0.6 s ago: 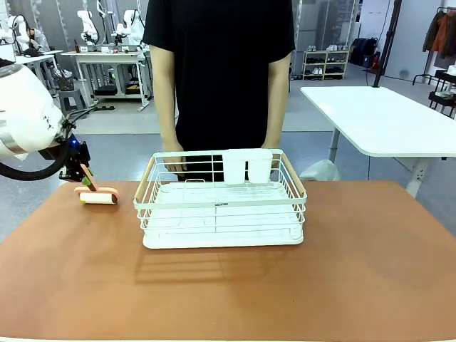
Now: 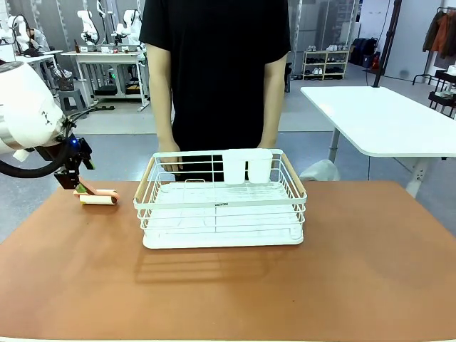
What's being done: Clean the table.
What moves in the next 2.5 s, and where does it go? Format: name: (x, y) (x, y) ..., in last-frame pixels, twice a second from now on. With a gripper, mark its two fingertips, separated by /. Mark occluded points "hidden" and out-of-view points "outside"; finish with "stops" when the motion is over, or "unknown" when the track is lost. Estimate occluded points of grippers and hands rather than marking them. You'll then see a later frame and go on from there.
robot's left gripper: (92, 170)/(82, 190) (83, 168)/(70, 190) (81, 165)/(69, 186) stops

